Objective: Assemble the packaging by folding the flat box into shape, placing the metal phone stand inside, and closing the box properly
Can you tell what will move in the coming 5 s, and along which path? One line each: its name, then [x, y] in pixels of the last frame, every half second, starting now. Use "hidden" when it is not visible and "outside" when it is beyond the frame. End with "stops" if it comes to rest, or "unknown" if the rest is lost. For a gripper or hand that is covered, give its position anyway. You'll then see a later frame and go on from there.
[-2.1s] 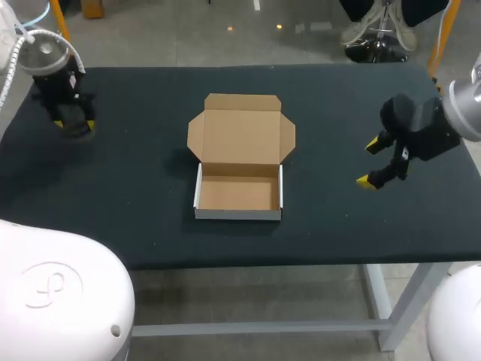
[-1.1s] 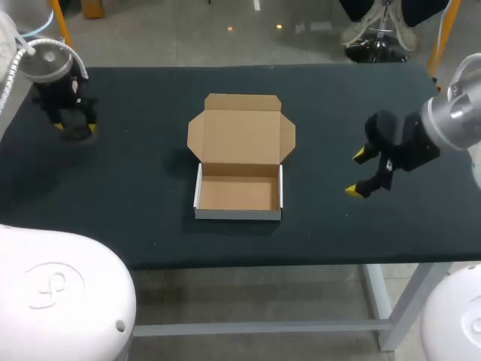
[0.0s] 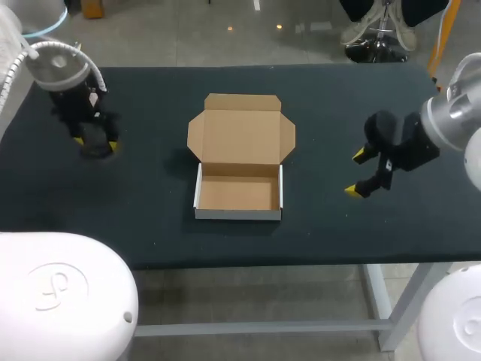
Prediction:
dark metal phone stand: [95, 143] [124, 153] [153, 163] [179, 170] [202, 172] [218, 177] [226, 180] [232, 186] [235, 191] stops
robot's left gripper: [97, 140] [128, 152] [158, 158] [180, 164] [203, 166] [220, 170] [229, 174] [234, 181] [237, 183] [235, 175] [235, 177]

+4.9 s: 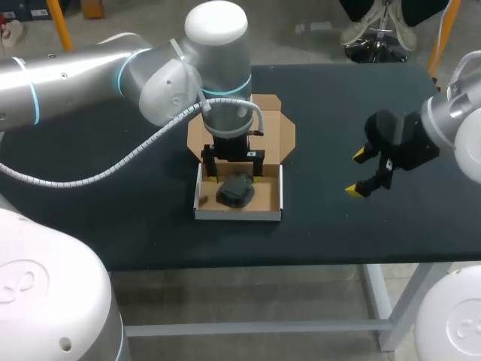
cardboard packaging box: [240, 157] [240, 157] [240, 157] [240, 157] [240, 157] [240, 157] [239, 160] [237, 166] [236, 170] [235, 174] [235, 174]
dark metal phone stand: [235, 191] [235, 191] [235, 191] [235, 191] [235, 191] [235, 191] [235, 194] [234, 200] [233, 204] [233, 208] [233, 208]
robot's left gripper: [235, 177] [235, 177] [235, 177] [235, 182] [236, 193] [240, 202] [242, 210] [241, 221] [240, 229] [240, 226] [241, 206]

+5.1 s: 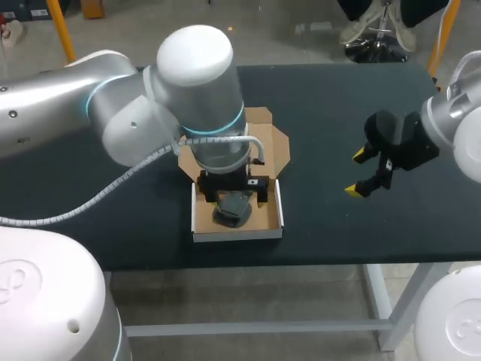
robot's left gripper: [239, 202] [214, 182] [192, 167] [178, 158] [177, 159] [172, 153] [166, 147] [171, 145] [181, 147] [190, 148] [194, 148]
robot's right gripper: [357, 173] [357, 173] [357, 173] [357, 173] [357, 173] [346, 163] [337, 142] [329, 130] [322, 126] [317, 122] [315, 120]

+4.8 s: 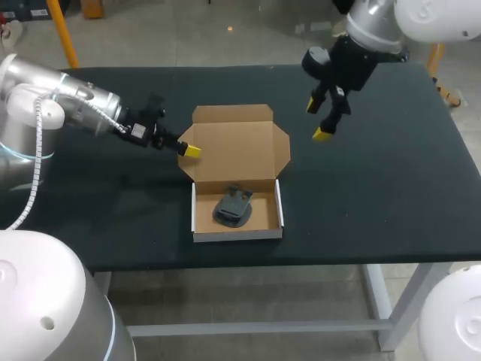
cardboard packaging box: [235, 173] [235, 172] [235, 172] [235, 172] [235, 173] [235, 175] [235, 178] [235, 181] [235, 184] [235, 187] [235, 189]
robot's left gripper: [193, 149] [195, 149] [198, 150] [199, 149] [200, 149] [199, 152] [199, 152] [197, 154] [198, 159] [197, 164] [196, 165]
robot's right gripper: [316, 120] [313, 120] [311, 120] [310, 120] [309, 120] [307, 119] [304, 111] [293, 105] [288, 104] [283, 103] [277, 99]

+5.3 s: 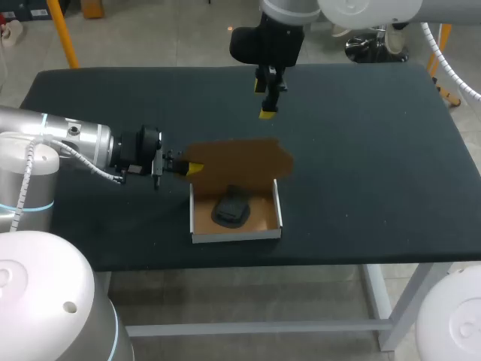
robot's right gripper: [264, 99] [245, 109] [237, 119] [236, 129] [237, 139] [237, 144] [236, 147] [234, 150] [231, 147] [237, 120] [244, 115]

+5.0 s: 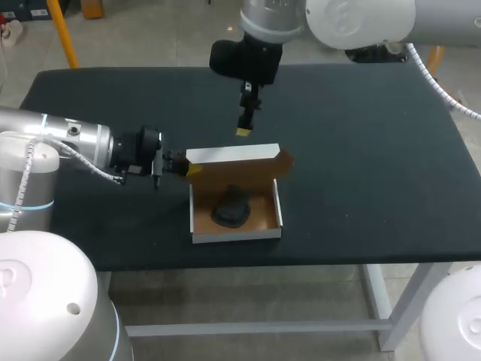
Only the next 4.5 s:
cardboard packaging box: [235, 192] [235, 194] [235, 202] [234, 205] [234, 207] [235, 210] [235, 212] stops
robot's left gripper: [196, 165] [196, 166] [195, 175] [196, 179] [196, 179] [196, 186] [197, 192] [197, 194] [196, 198] [196, 201]
robot's right gripper: [244, 115] [251, 116] [257, 118] [260, 120] [261, 120] [270, 128] [280, 143] [280, 147] [278, 167] [277, 181]

